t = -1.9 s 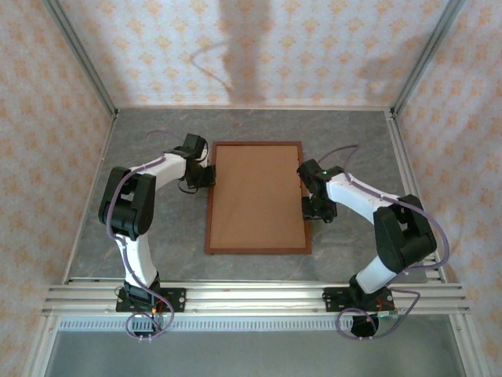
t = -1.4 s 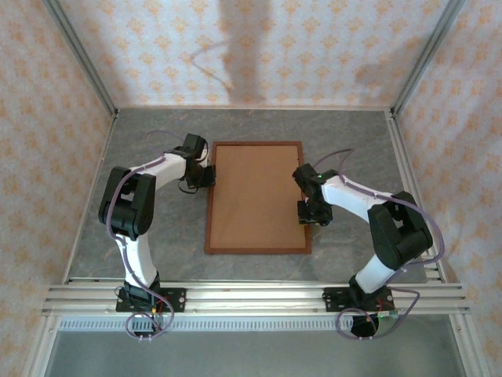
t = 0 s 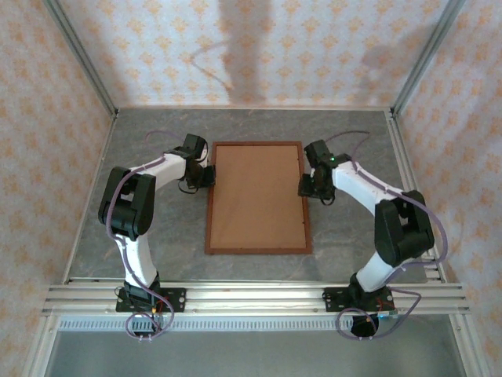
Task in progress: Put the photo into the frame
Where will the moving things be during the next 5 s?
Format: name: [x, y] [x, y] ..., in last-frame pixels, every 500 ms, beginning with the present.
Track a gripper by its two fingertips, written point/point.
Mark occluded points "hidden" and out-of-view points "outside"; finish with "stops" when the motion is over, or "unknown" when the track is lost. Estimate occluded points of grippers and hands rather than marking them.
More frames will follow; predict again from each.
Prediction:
robot's left gripper: [212, 183]/[213, 183] [212, 183]/[213, 183] [209, 185]/[214, 184] [203, 160]/[212, 158] [207, 165]/[211, 164] [208, 165]/[212, 165] [210, 166]/[215, 165] [211, 167]/[216, 166] [209, 166]/[218, 166] [197, 171]/[210, 169] [200, 193]/[208, 192]
robot's right gripper: [304, 194]/[317, 195] [297, 181]/[306, 183] [301, 181]/[304, 182] stops

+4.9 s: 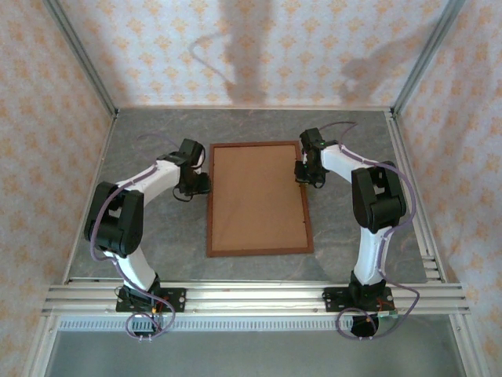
robot's left gripper: [199, 191]/[207, 190] [205, 195]/[211, 194] [207, 197]/[213, 196] [211, 196]/[217, 196] [211, 196]/[221, 195] [202, 191]/[217, 191] [202, 225]/[210, 225] [205, 230]/[212, 230] [209, 231]/[217, 231] [208, 230]/[220, 230] [192, 198]/[210, 195]

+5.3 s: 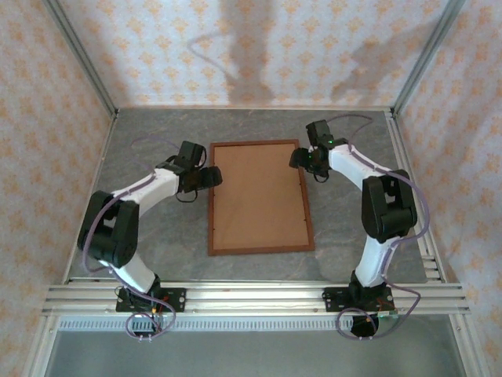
brown wooden picture frame: [258, 195] [258, 195] [260, 195] [256, 197] [255, 198] [254, 202] [253, 212] stops
robot's left gripper: [197, 183]/[216, 178] [210, 184]/[225, 179] [213, 211]/[227, 207] [190, 174]/[212, 169] [202, 167]/[223, 166] [201, 177]/[210, 177] [189, 210]/[193, 210] stops
robot's right gripper: [295, 164]/[314, 170] [287, 168]/[302, 174] [272, 150]/[285, 156] [281, 158]/[303, 162] [313, 204]/[339, 214] [304, 203]/[324, 212] [301, 188]/[319, 194] [318, 186]/[335, 187] [319, 194]/[332, 194] [315, 196]/[327, 196] [310, 198]/[321, 198]

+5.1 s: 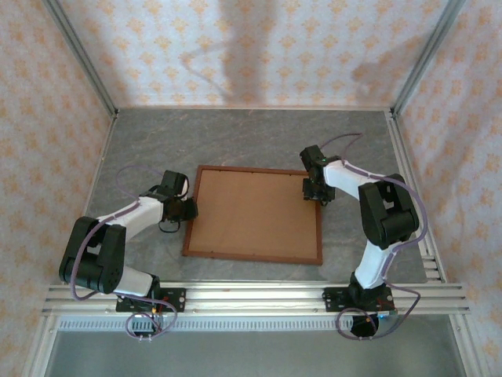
robot's left gripper: [191, 213]/[195, 212] [191, 213]/[195, 212] [191, 213]/[195, 212] [191, 213]/[195, 212] [191, 213]/[195, 212] [191, 213]/[195, 212] [191, 212]/[195, 212] [192, 212]/[195, 211] [191, 216]/[195, 215] [181, 204]/[194, 202] [185, 189]/[194, 188]
robot's right gripper: [310, 198]/[321, 198] [316, 202]/[329, 203] [321, 228]/[332, 229] [318, 229]/[329, 231] [316, 230]/[328, 230] [315, 230]/[329, 228] [312, 230]/[328, 227] [309, 204]/[326, 206] [316, 203]/[322, 204] stops

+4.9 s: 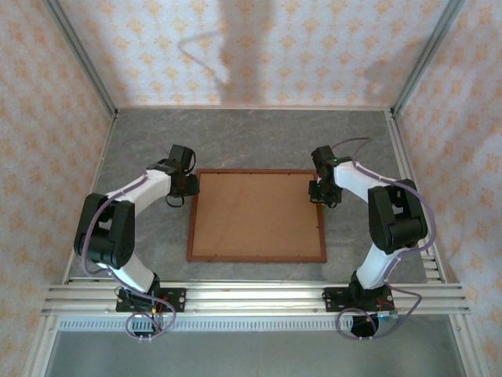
robot's left gripper: [184, 189]/[194, 188] [189, 189]/[197, 188] [195, 193]/[204, 192] [192, 193]/[205, 192] [186, 186]/[195, 185] [189, 190]/[197, 189] [193, 190]/[201, 190] [195, 191]/[203, 190] [190, 190]/[202, 189] [179, 200]/[193, 198] [184, 222]/[193, 221]

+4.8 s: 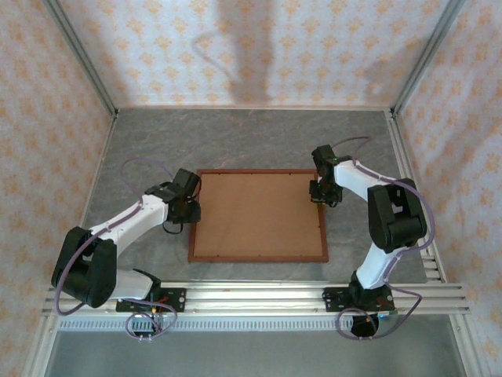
brown wooden picture frame: [258, 214] [258, 214] [258, 214] [258, 214] [258, 214] [245, 208] [242, 207] [242, 207] [241, 205] [240, 202] [238, 200]
robot's left gripper: [185, 215]/[195, 215] [186, 226]/[194, 226] [189, 228]/[197, 228] [193, 230]/[200, 230] [182, 218]/[199, 217] [218, 206]/[234, 210] [260, 227]/[269, 242] [273, 237]/[277, 250] [277, 242]/[277, 245] [275, 237]/[275, 238] [273, 234]/[274, 235]
robot's right gripper: [319, 201]/[322, 202] [319, 201]/[322, 202] [319, 201]/[322, 202] [319, 201]/[322, 202] [318, 201]/[321, 201] [300, 187]/[305, 189] [301, 181]/[320, 185] [305, 190]/[327, 194] [305, 198]/[326, 202] [300, 213]/[319, 218] [298, 219]/[308, 223]

